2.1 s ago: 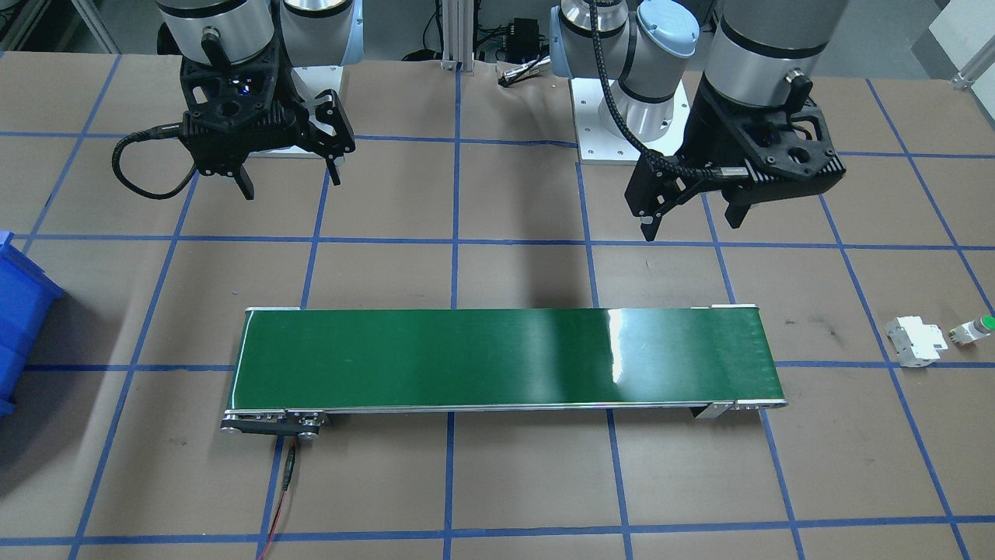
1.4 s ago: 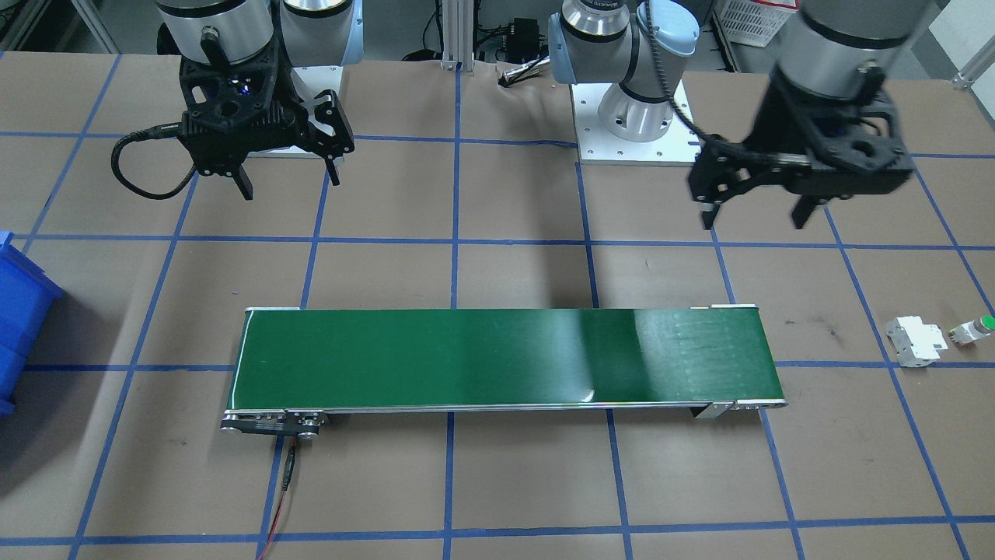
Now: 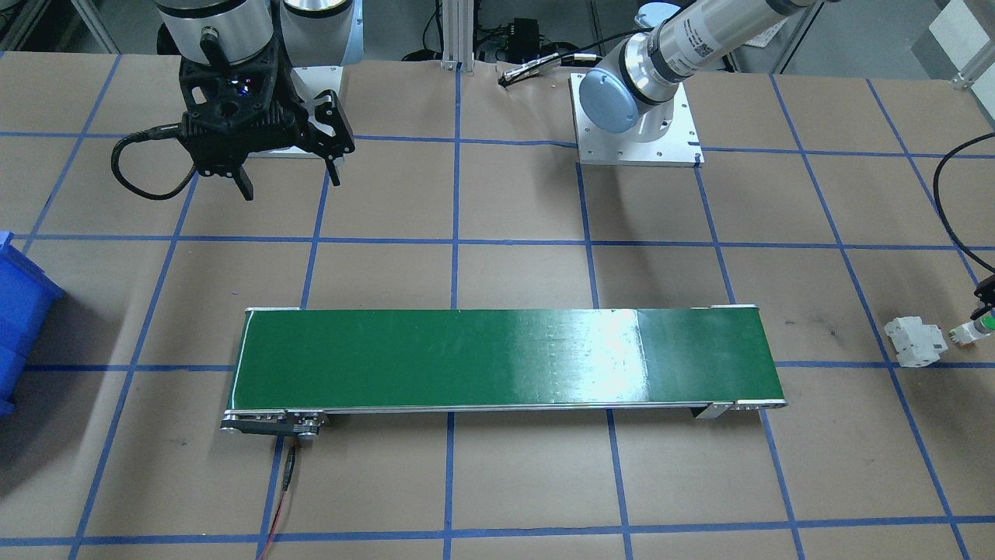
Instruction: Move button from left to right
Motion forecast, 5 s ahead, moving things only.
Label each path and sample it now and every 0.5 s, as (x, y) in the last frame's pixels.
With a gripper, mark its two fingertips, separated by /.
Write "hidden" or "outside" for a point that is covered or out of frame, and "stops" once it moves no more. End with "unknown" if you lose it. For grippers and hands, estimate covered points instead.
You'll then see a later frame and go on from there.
green push button with white base: (972, 331) (972, 331) (972, 331) (972, 331) (967, 335) (952, 348) (936, 362) (889, 365) (818, 361) (747, 357) (713, 357)
robot's left gripper: outside/(982, 315) outside/(961, 322) outside/(960, 312) (987, 343)/(965, 323) (978, 334)/(975, 332) outside (969, 352)/(967, 349) (861, 386)/(861, 383) (765, 362)/(765, 359) (742, 361)/(741, 354) (747, 379)/(737, 326)
robot's right gripper: (336, 181)/(255, 195) (336, 181)/(255, 195) (336, 181)/(255, 195) (336, 181)/(255, 195) (336, 181)/(255, 195) (336, 181)/(255, 195) (335, 181)/(254, 195) (335, 181)/(254, 195) (338, 192)/(259, 206) (339, 201)/(261, 215) (334, 203)/(255, 216)

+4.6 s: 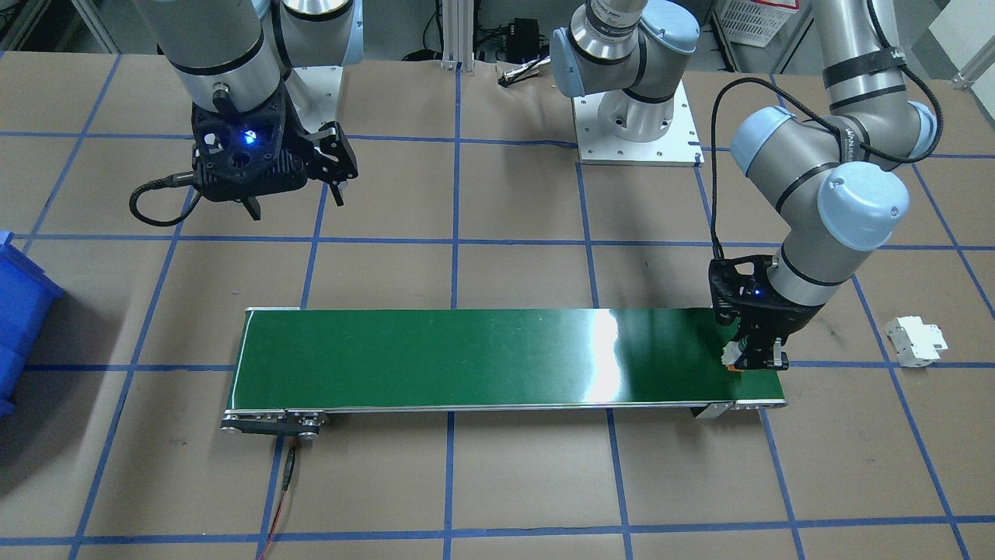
green push button with white base: (737, 356) (709, 357) (681, 357) (646, 358) (592, 359) (539, 359) (488, 361) (431, 361) (377, 362) (328, 361) (315, 350)
robot's left gripper: (742, 361)/(740, 354) (747, 379)/(737, 326) (746, 382)/(733, 328) (749, 382)/(736, 329) (749, 381)/(723, 327) (735, 366)/(690, 318) (686, 341)/(628, 306) (683, 287)/(605, 266) (708, 232)/(621, 222) (719, 211)/(630, 203) (718, 211)/(629, 202)
robot's right gripper: (339, 201)/(262, 215) (332, 203)/(254, 216) (326, 209)/(247, 220) (323, 219)/(243, 231) (307, 237)/(226, 249) (331, 291)/(252, 308) (365, 332)/(293, 341) (385, 351)/(318, 355) (389, 361)/(325, 363) (358, 368)/(319, 368) (322, 353)/(317, 353)

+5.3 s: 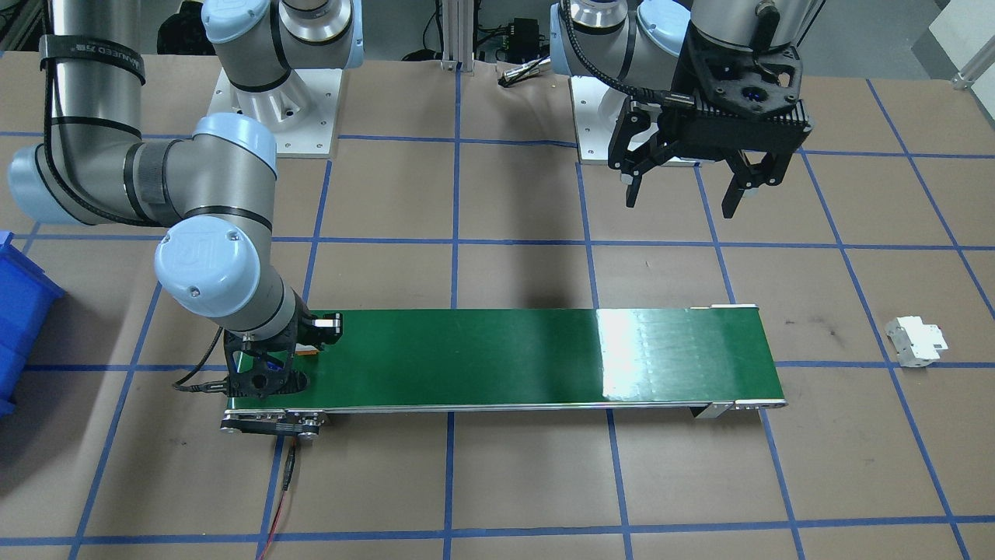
green push button with white base: (306, 344) (212, 314) (119, 285) hidden hidden hidden hidden hidden hidden hidden hidden
robot's right gripper: (314, 346)/(307, 346) (309, 348)/(294, 348) (181, 317)/(163, 318) (2, 249)/outside outside outside outside outside outside outside outside

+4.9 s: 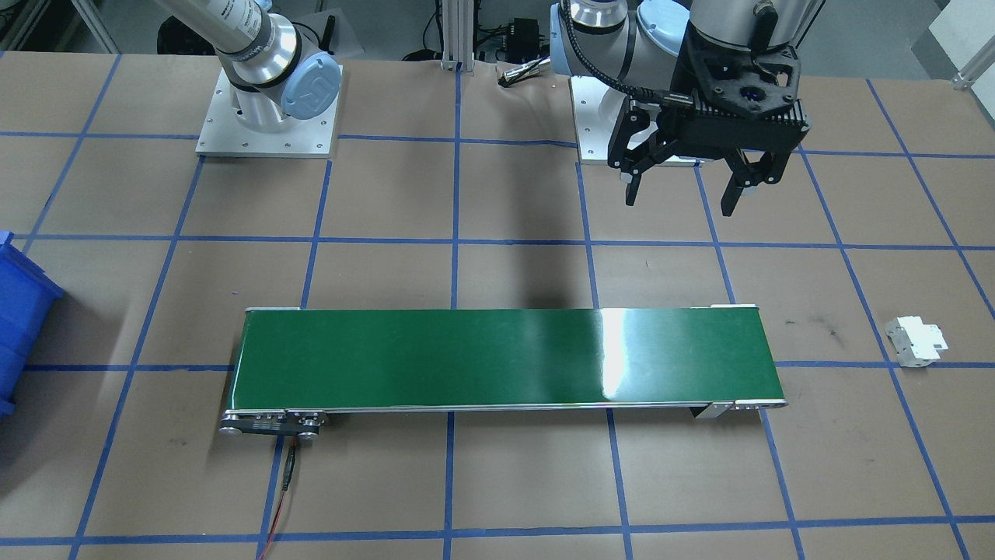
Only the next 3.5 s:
robot's right gripper: outside outside outside outside (60, 257)/outside (259, 226)/(174, 228) (314, 216)/(231, 220) (314, 215)/(230, 220)

